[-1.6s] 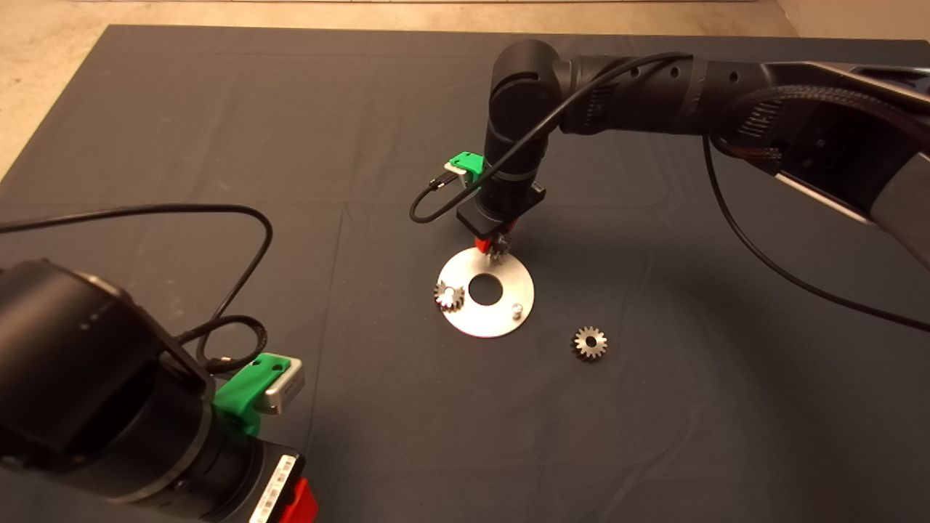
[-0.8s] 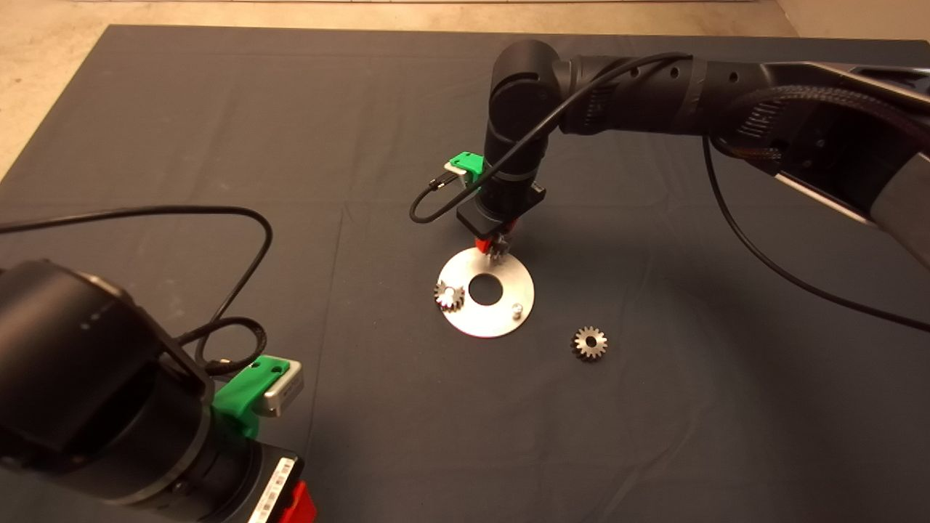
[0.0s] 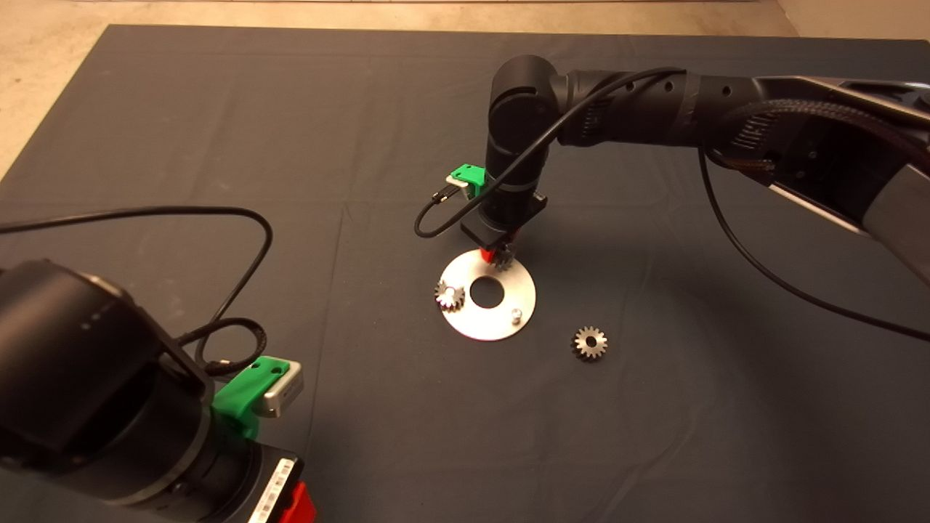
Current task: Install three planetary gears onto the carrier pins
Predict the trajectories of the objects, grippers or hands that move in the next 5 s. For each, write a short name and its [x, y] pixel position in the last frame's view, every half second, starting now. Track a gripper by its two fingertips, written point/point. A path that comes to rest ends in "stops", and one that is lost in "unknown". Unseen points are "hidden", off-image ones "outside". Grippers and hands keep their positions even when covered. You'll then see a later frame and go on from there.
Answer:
robot's right gripper: [490, 257]/[506, 245] [490, 257]/[506, 244] [489, 257]/[507, 244] [491, 252]/[513, 235] [523, 252]/[549, 225] [605, 315]/[634, 285] [615, 361]/[642, 329] [610, 376]/[637, 344] [600, 352]/[626, 322] [598, 351]/[621, 319] [599, 349]/[617, 313]

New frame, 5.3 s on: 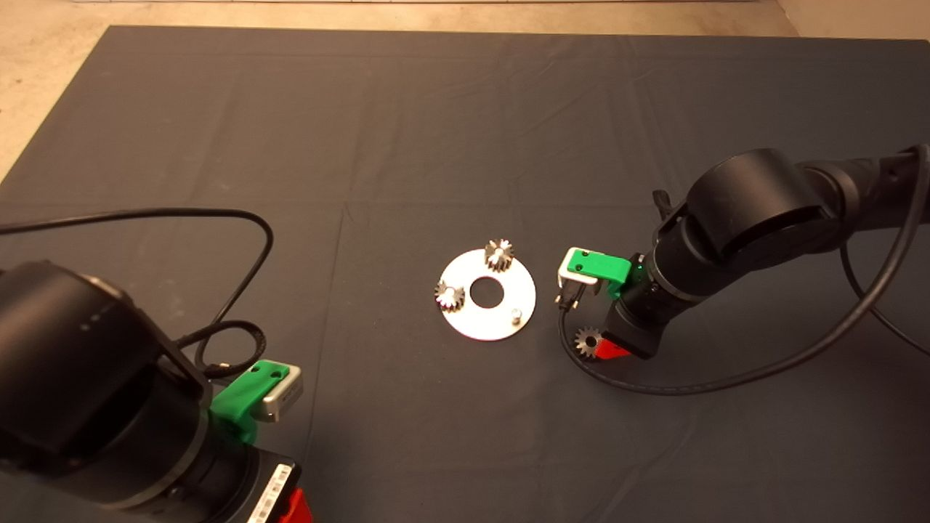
robot's right gripper: [601, 349]/[616, 312] [604, 363]/[616, 326] [597, 364]/[609, 326] [593, 367]/[603, 329] [590, 358]/[599, 326] [587, 356]/[595, 329] [585, 350]/[594, 324] stops

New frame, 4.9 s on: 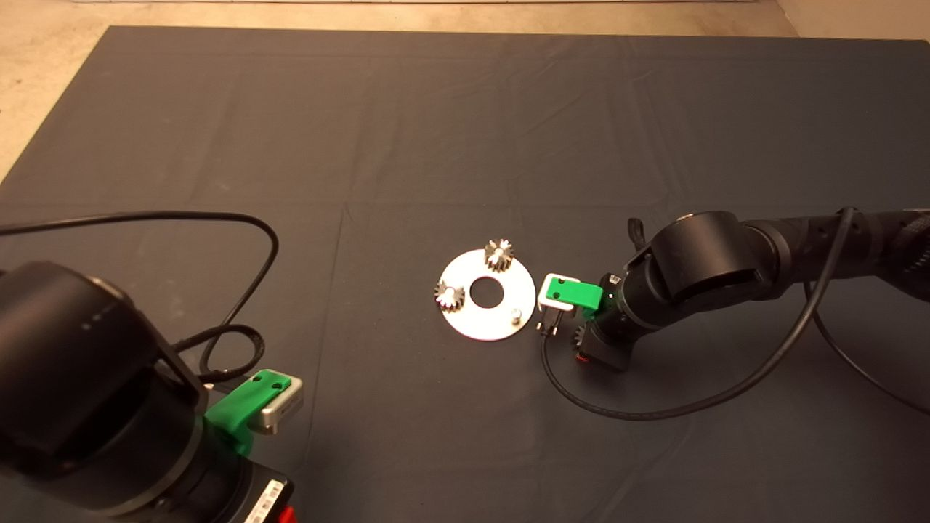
small metal gear: [589, 343] [589, 343] [567, 317] [545, 311] [536, 307] [527, 304] [525, 305] [517, 307] hidden hidden hidden
robot's right gripper: [581, 349]/[588, 326] [581, 349]/[588, 327] [562, 327]/[569, 304] [540, 321]/[547, 298] [527, 316]/[535, 294] [526, 313]/[534, 291] [525, 316]/[533, 294] [513, 318]/[521, 295] stops

